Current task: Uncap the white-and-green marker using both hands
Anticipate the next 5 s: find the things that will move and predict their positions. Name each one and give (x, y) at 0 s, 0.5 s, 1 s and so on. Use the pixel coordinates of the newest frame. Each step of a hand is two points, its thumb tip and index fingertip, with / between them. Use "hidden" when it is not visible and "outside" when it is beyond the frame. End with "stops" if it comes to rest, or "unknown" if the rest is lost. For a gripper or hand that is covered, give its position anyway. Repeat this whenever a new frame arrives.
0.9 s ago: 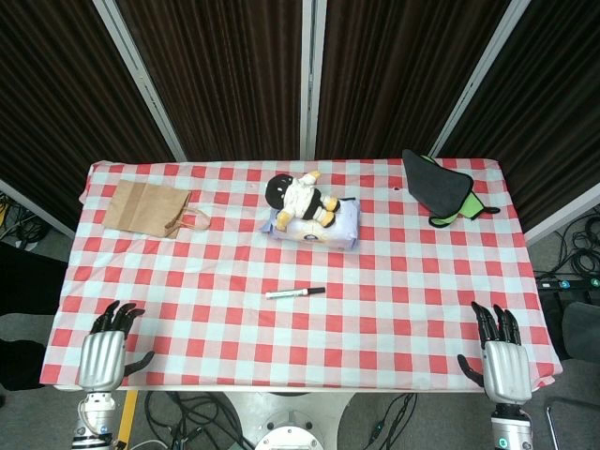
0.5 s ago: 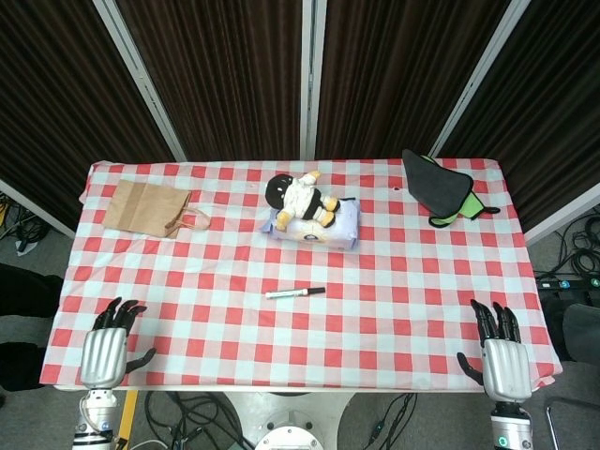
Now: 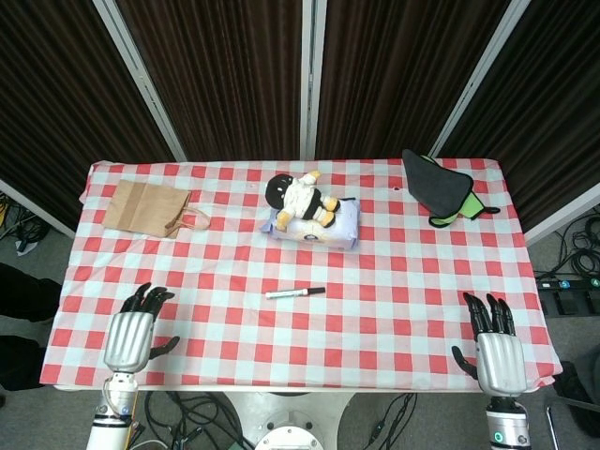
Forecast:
white-and-green marker: (292, 293) (292, 293) (292, 293) (292, 293) (292, 293) (292, 293) (296, 289) (312, 287) (322, 284) stops
black marker cap: (317, 291) (317, 291) (317, 291) (317, 291) (317, 291) (317, 291) (320, 282) (337, 282) (349, 279) stops
left robot hand: (178, 338)/(174, 295) (235, 323)/(237, 286) (265, 310)/(268, 282) (290, 299)/(293, 280) (288, 297)/(290, 284) (287, 296)/(289, 287) (289, 293)/(292, 284) (303, 292)/(306, 282) (314, 288)/(318, 278) stops
right robot hand: (454, 347)/(464, 293) (454, 342)/(463, 288) (458, 343)/(468, 288) (461, 343)/(472, 289) (462, 343)/(473, 290) (462, 343)/(473, 290) (460, 343)/(470, 289) (422, 318)/(416, 281) (371, 295)/(360, 269) (355, 286)/(346, 269) (351, 284)/(345, 275)

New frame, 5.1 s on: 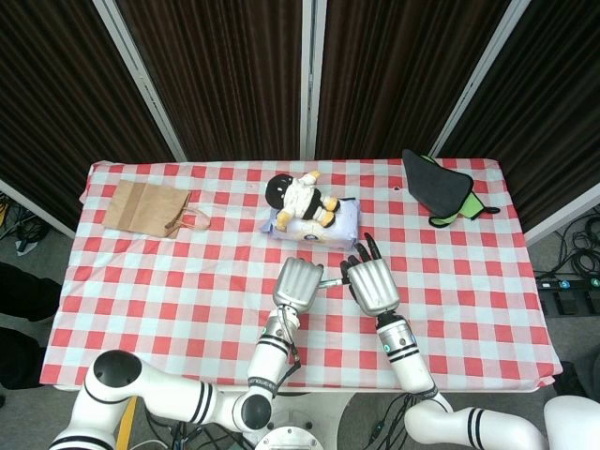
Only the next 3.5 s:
white-and-green marker: (325, 284) (325, 285) (319, 283) (304, 283) (288, 287) (284, 299) stops
black marker cap: (352, 280) (352, 279) (357, 278) (366, 279) (369, 284) (367, 291) stops
left robot hand: (316, 288)/(320, 278) (317, 289)/(321, 278) (311, 287)/(314, 277) (296, 288)/(299, 277) (280, 292)/(284, 277) (272, 302)/(281, 271) (252, 280)/(254, 251) (143, 317)/(135, 278)
right robot hand: (351, 284)/(345, 277) (351, 284)/(345, 277) (356, 282)/(351, 274) (366, 283)/(363, 275) (370, 290)/(365, 279) (370, 305)/(360, 278) (399, 301)/(394, 272) (489, 356)/(499, 310)

